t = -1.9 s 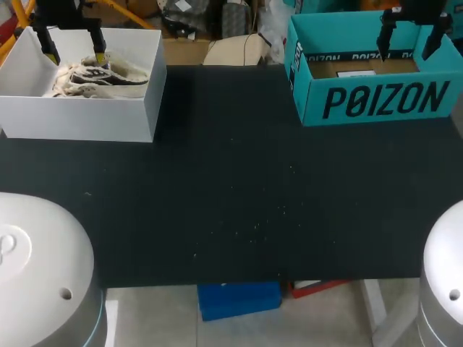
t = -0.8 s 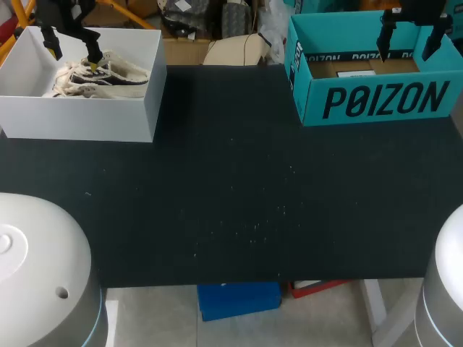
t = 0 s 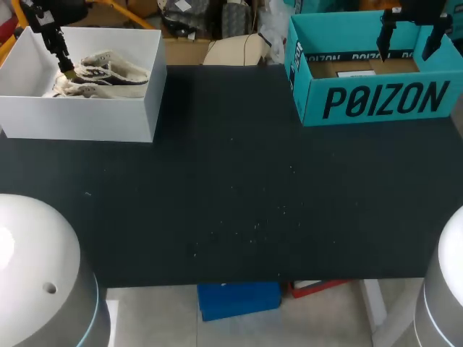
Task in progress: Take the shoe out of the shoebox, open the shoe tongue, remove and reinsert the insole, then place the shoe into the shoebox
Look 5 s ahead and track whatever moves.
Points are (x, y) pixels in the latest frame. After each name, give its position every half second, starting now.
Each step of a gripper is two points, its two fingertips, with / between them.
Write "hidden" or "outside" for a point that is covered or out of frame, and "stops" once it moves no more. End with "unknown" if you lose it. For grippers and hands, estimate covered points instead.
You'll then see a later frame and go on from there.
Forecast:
black and white canvas sneaker: (93, 102) (93, 102) (93, 102) (93, 102) (93, 96) (97, 65) (115, 45) (191, 65) (235, 99) (243, 135) (241, 151)
robot's left gripper: (66, 56)/(73, 77) (76, 68)/(71, 79) (93, 78)/(88, 87) (98, 93)/(93, 100) (99, 102)/(98, 102) (90, 70)/(90, 70) (118, 26)/(118, 27) (202, 43)/(202, 43) (248, 89)/(248, 89) (247, 128)/(247, 129) (245, 149)/(245, 150)

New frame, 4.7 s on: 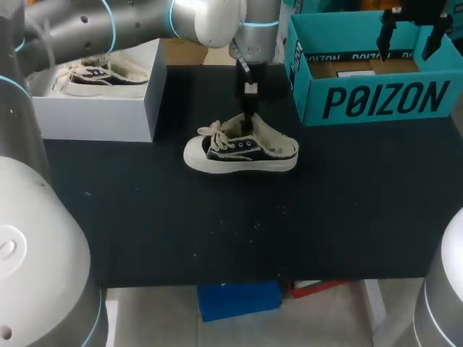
black and white canvas sneaker: (242, 147) (240, 154) (239, 160) (238, 166) stops
robot's left gripper: (247, 139)/(248, 139) (244, 155)/(244, 156) (250, 127)/(249, 140) (224, 112)/(218, 133) (204, 119)/(198, 144) stops
robot's right gripper: (384, 59)/(421, 59) (384, 59)/(421, 59) (384, 59)/(421, 59) (384, 59)/(421, 59) (384, 59)/(421, 59) (384, 59)/(421, 59) (360, 73)/(395, 67) (349, 99)/(376, 79) (310, 123)/(321, 95) (299, 130)/(296, 100) (298, 142)/(296, 112)

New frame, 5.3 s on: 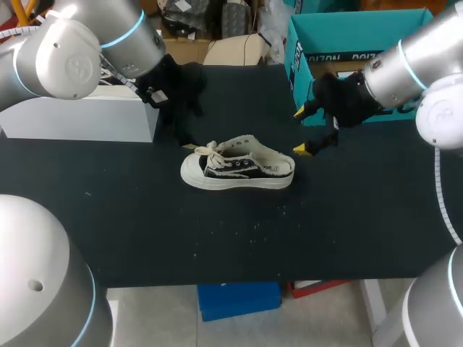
robot's left gripper: (202, 119)/(197, 147) (202, 119)/(197, 147) (202, 119)/(197, 147) (202, 119)/(197, 147) (202, 119)/(197, 147) (202, 119)/(197, 147) (202, 119)/(197, 147) (198, 119)/(198, 146) (204, 122)/(216, 149) (203, 118)/(227, 138) (201, 121)/(234, 134)
robot's right gripper: (295, 151)/(295, 122) (295, 165)/(296, 136) (291, 175)/(292, 147) (280, 183)/(284, 157) (274, 183)/(277, 157) (272, 185)/(273, 160) (272, 187)/(273, 162) stops

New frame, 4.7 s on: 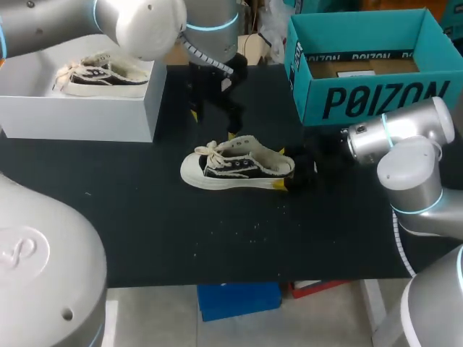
robot's left gripper: (202, 119)/(230, 137) (210, 127)/(247, 136) (222, 141)/(257, 139) (229, 143)/(263, 149) (225, 153)/(256, 162) (230, 152)/(246, 159) (240, 152)/(241, 152) (228, 143)/(229, 143) (199, 151)/(199, 151) (180, 152)/(200, 155) (167, 159)/(199, 161)

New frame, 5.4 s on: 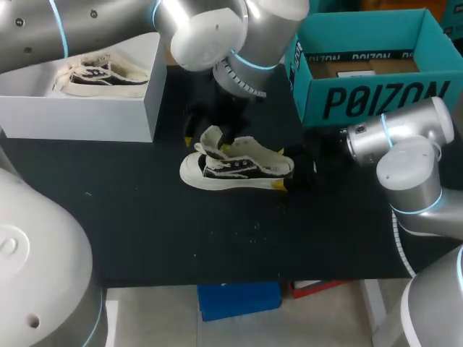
robot's left gripper: (189, 142)/(216, 147) (230, 134)/(232, 134) (235, 134)/(235, 134) (246, 135)/(246, 135) (251, 141)/(251, 141) (252, 151)/(252, 151) (254, 166)/(254, 166) (255, 179)/(255, 179) (256, 181)/(256, 181) (257, 177)/(256, 184) (251, 174)/(253, 182)

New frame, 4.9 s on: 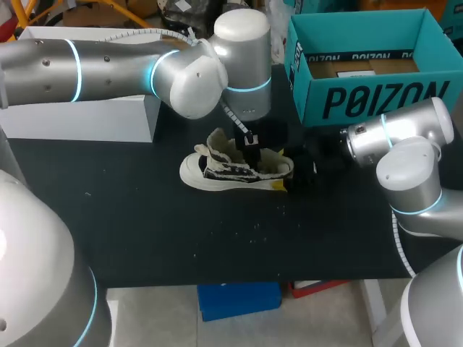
robot's left gripper: (253, 174)/(254, 182) (248, 171)/(249, 182) (248, 163)/(249, 175) (251, 170)/(252, 175) (257, 169)/(256, 173) (256, 161)/(256, 161) (250, 160)/(250, 160) (258, 159)/(258, 159) (257, 174)/(257, 174) (254, 181)/(254, 181) (255, 176)/(255, 180)

